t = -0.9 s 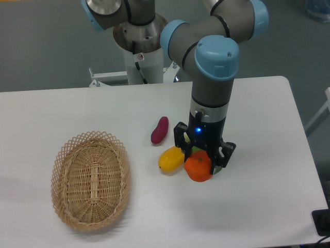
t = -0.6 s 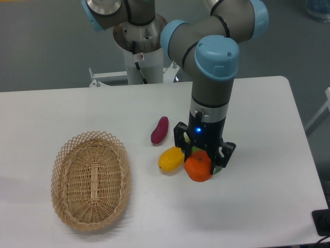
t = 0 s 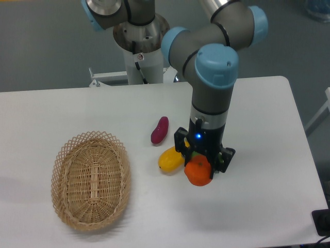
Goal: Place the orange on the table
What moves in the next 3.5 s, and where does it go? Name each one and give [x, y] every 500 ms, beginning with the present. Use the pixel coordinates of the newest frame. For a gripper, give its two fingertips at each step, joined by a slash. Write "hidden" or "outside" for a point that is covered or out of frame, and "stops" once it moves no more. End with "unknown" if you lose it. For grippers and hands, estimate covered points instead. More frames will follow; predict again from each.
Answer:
orange: [199, 172] [211, 192] [205, 201] [196, 200] [192, 200] stops
gripper: [209, 174]/[187, 164] [223, 197]/[202, 188] [217, 206]/[197, 196] [205, 201]/[186, 191] [202, 205]/[182, 196] [208, 207]/[181, 194] [227, 204]/[199, 190] [231, 197]/[202, 182]

